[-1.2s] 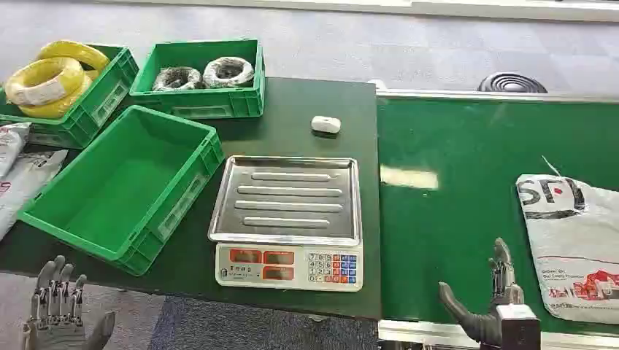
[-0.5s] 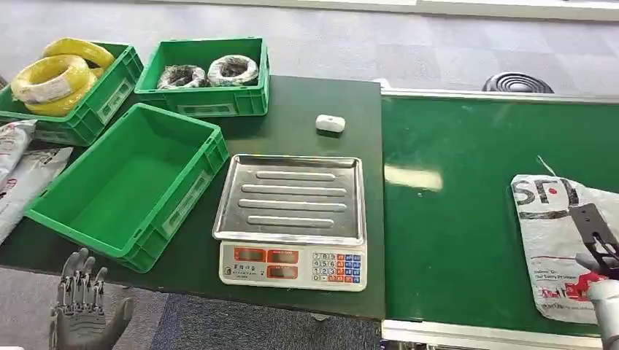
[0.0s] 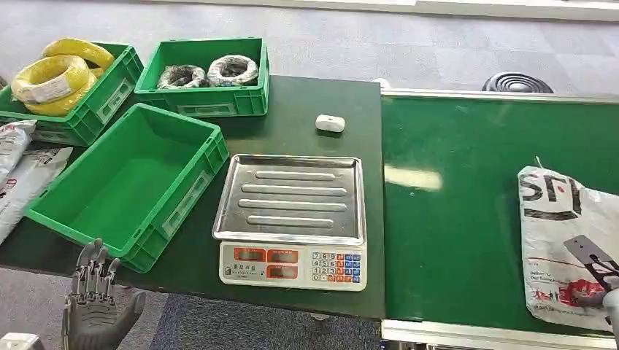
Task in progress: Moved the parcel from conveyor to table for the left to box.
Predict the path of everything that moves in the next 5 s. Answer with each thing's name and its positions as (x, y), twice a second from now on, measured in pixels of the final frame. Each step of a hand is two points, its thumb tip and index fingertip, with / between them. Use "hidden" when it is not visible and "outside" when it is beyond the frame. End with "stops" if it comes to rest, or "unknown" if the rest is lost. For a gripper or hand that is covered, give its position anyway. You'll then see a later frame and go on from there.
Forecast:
white SF plastic parcel: (579, 249) (595, 213) (611, 176) (445, 183) (234, 200) (228, 182) (242, 180) (250, 197) (253, 201) (267, 198) (267, 187)
left robot hand: (140, 293)/(116, 261) (138, 292)/(113, 261) (137, 291)/(111, 260) (145, 283)/(118, 248) (156, 272)/(129, 233) (144, 270)/(114, 236) (120, 257)/(73, 222) (216, 211)/(189, 147) (257, 204)/(243, 137) (298, 207)/(299, 176) (306, 185)/(308, 159)
right robot hand: (578, 298)/(609, 280) outside outside outside (271, 193)/(261, 169) (280, 190)/(275, 161) (289, 191)/(277, 151) (292, 202)/(270, 139) (298, 206)/(276, 134) (333, 207)/(336, 129) (356, 214)/(378, 132)

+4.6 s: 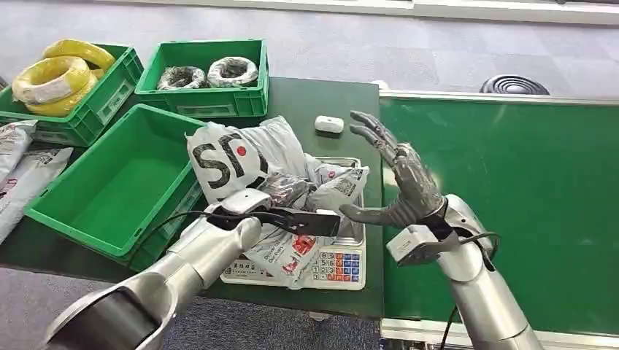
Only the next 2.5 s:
white SF plastic parcel: (271, 197) (266, 184) (146, 114) (108, 98) (102, 106) (117, 121)
left robot hand: (308, 208)/(311, 186) (305, 180)/(307, 152) (165, 77)/(142, 52) (121, 55)/(95, 29) (110, 78)/(74, 46) (92, 95)/(37, 65)
right robot hand: (341, 208)/(350, 128) (359, 216)/(385, 133) (371, 224)/(404, 144) (373, 225)/(407, 145) (374, 223)/(408, 144) (370, 217)/(405, 139)

